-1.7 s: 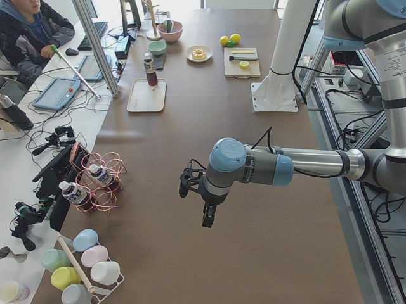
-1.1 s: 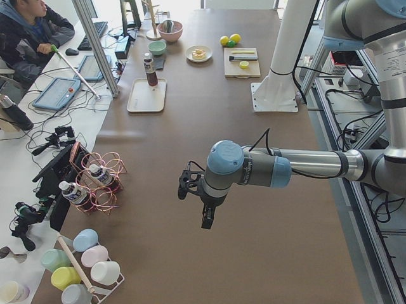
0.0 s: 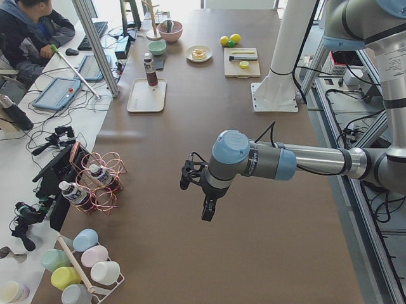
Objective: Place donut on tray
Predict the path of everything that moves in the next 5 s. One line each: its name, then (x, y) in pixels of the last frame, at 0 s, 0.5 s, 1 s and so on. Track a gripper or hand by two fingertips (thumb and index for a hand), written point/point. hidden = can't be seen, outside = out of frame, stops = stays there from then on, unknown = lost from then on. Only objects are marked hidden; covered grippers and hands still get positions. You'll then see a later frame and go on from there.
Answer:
white plate with donut: (199, 54) (199, 54) (199, 54) (199, 54) (199, 54) (199, 54) (198, 54) (196, 54) (193, 54) (195, 57) (197, 63)
hand on the left: (51, 47)/(53, 51) (51, 46)/(53, 51) (50, 46)/(52, 50) (50, 45)/(52, 49) (48, 44)/(52, 49) (47, 42)/(52, 48) (45, 41)/(51, 47) (43, 39)/(49, 45) stops
robot's left gripper: (204, 217)/(209, 194) (205, 216)/(209, 193) (205, 217)/(210, 194) (204, 218)/(209, 195) (202, 217)/(207, 194) (199, 216)/(205, 193) (199, 217)/(205, 194) (199, 217)/(205, 194) (197, 214)/(202, 191) (180, 172)/(183, 152) (182, 121)/(183, 105)
robot's right gripper: outside outside (208, 4)/outside (201, 20)/(199, 16) (196, 34)/(195, 30) (196, 43)/(196, 40) (197, 47)/(196, 45) (197, 48)/(197, 48) (194, 47)/(194, 47) (195, 49)/(195, 49) (200, 58)/(200, 58)

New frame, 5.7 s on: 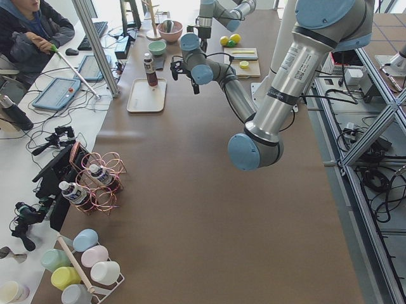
white plate with donut: (197, 70) (197, 72) (198, 72) (198, 72) (198, 72) (198, 73) (195, 74) (174, 80) (155, 87) (144, 93) (144, 96)
robot's left gripper: (196, 93)/(194, 79) (200, 90)/(197, 76) (201, 88)/(198, 76) (201, 87)/(198, 76) (201, 86)/(199, 77) (200, 82)/(200, 82) (200, 83)/(200, 83) (186, 88)/(185, 87) (161, 96)/(160, 96) (152, 103)/(151, 103) (153, 106)/(153, 106)
robot's right gripper: (201, 61)/(202, 61) (201, 61)/(201, 60) (201, 60)/(201, 60) (201, 60)/(201, 60) (201, 60)/(201, 60) (201, 60)/(201, 60) (200, 60)/(201, 59) (198, 53)/(203, 51) (199, 47)/(203, 44) (201, 42)/(204, 38) (202, 40)/(205, 36)

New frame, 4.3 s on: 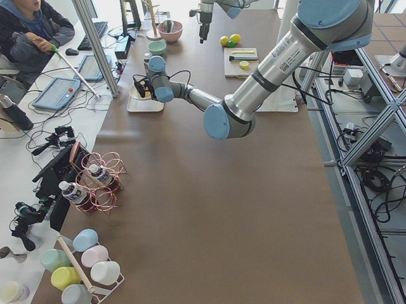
hand on the left: (42, 38)/(47, 42) (42, 38)/(47, 42) (44, 39)/(49, 44) (45, 41)/(51, 46) (41, 41)/(45, 46) (43, 47)/(45, 53) (46, 56)/(48, 61) stops
hand on the right: (46, 42)/(39, 46) (46, 42)/(39, 46) (47, 43)/(40, 47) (47, 44)/(41, 48) (47, 43)/(40, 47) (48, 45)/(44, 49) (51, 47)/(49, 53) stops
robot's left gripper: (154, 98)/(153, 98) (152, 105)/(152, 105) (154, 107)/(153, 106) (155, 106)/(151, 98) (158, 114)/(153, 100) (160, 148)/(161, 131) (151, 190)/(159, 173) (158, 207)/(170, 189) (177, 219)/(188, 198) (194, 217)/(203, 195) (197, 215)/(206, 193)
robot's right gripper: (200, 44)/(204, 41) (202, 40)/(205, 37) (202, 39)/(205, 35) (201, 38)/(205, 34) (200, 35)/(203, 30) (198, 23)/(199, 19) (199, 11)/(199, 7) (202, 8)/(201, 4) stops

